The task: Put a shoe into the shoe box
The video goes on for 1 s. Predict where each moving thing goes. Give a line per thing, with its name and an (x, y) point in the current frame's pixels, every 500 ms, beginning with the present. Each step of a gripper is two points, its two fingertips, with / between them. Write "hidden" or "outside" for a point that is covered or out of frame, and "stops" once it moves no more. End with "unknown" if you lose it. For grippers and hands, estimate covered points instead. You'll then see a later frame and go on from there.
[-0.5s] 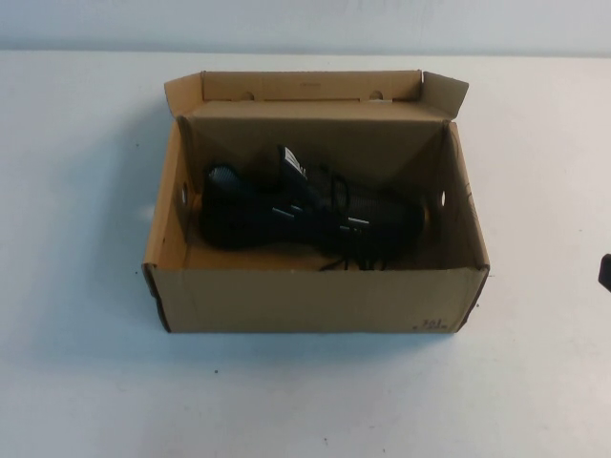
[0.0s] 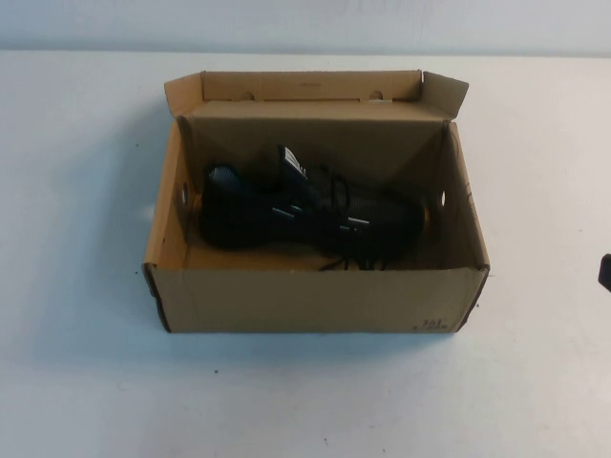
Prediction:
robot's right gripper: (609, 262)/(609, 262) outside outside

